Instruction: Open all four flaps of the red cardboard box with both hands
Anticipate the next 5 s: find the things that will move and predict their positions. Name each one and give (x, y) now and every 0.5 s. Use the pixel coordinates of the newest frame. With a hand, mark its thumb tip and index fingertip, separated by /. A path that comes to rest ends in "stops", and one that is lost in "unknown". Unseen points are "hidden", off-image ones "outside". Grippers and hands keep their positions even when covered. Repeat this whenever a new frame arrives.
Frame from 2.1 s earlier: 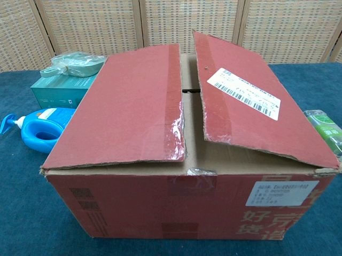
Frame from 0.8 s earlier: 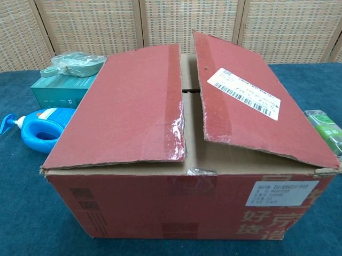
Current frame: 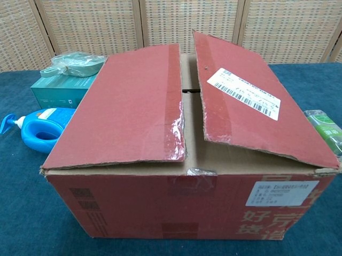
right hand: outside (291, 0)/(230, 9) (228, 0)/(175, 27) (211, 21)/(165, 49) (214, 34)/(176, 63) (219, 30)/(186, 64) (231, 12)/(197, 48) (265, 0)/(222, 22) (302, 0)/(256, 0) outside outside

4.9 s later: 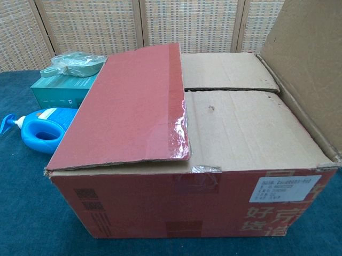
left hand: outside outside outside (0, 0)/(52, 7) (41, 0)/(101, 17) (124, 15)/(176, 45) (175, 39)/(213, 74) (186, 52)/(206, 92) (174, 45)/(186, 89) (156, 18)/(172, 67) (125, 2)/(147, 35)

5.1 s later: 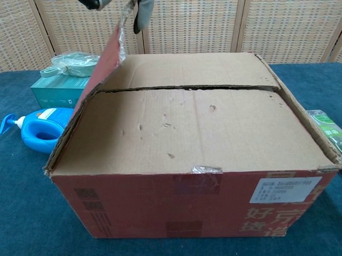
left hand: (118, 0)/(141, 28) (50, 0)/(80, 6) (5, 0)/(32, 6) (17, 15)/(38, 7) (63, 46)/(91, 2) (103, 68)/(140, 13) (126, 88)/(162, 32) (135, 98)/(168, 40) (134, 84)/(163, 24) (125, 50)/(150, 0) (116, 12)/(142, 0)

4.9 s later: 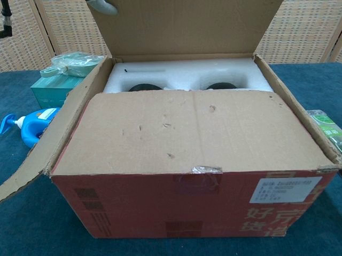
left hand: (116, 12)/(142, 0) outside (122, 13)/(150, 0) (133, 6)/(151, 2) (130, 4)/(134, 20) (137, 27)/(137, 58) (142, 61)/(139, 85) (142, 76)/(138, 96) (137, 40)/(138, 71) (127, 0)/(137, 31) (110, 0)/(128, 12)

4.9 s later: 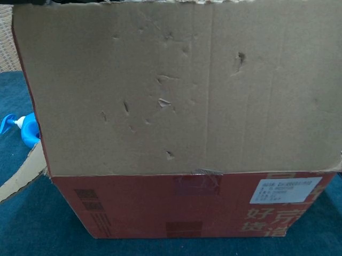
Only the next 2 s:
left hand: (118, 0)/(131, 8) (80, 0)/(118, 29) (19, 0)/(94, 48) (12, 32)/(69, 36) outside

